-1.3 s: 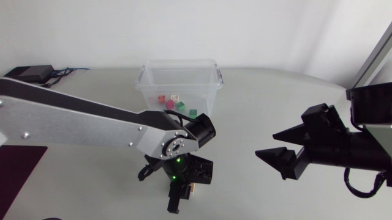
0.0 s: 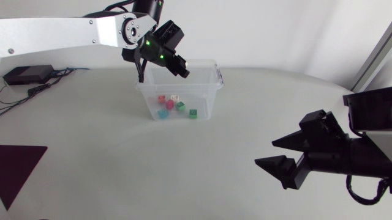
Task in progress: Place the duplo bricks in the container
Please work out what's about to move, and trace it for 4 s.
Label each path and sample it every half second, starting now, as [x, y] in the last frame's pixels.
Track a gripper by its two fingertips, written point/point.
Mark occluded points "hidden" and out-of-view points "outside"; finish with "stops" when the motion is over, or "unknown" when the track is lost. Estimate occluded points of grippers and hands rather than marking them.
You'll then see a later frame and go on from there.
cream letter block: [184, 65] [179, 82] [182, 98] [186, 100] stops
robot's left gripper: [179, 65]/[185, 70] [175, 59]/[183, 64] [155, 53]/[176, 64] [91, 43]/[120, 55] [52, 62]/[88, 74] [37, 85]/[76, 96] [35, 109]/[74, 117] [48, 133]/[83, 136] unknown
robot's right gripper: [253, 166]/[271, 147] [254, 166]/[272, 147] [263, 159]/[285, 140] [293, 137]/[325, 121] [319, 134]/[360, 120] [327, 140]/[371, 126] [318, 139]/[360, 130] [307, 137]/[343, 135] unknown

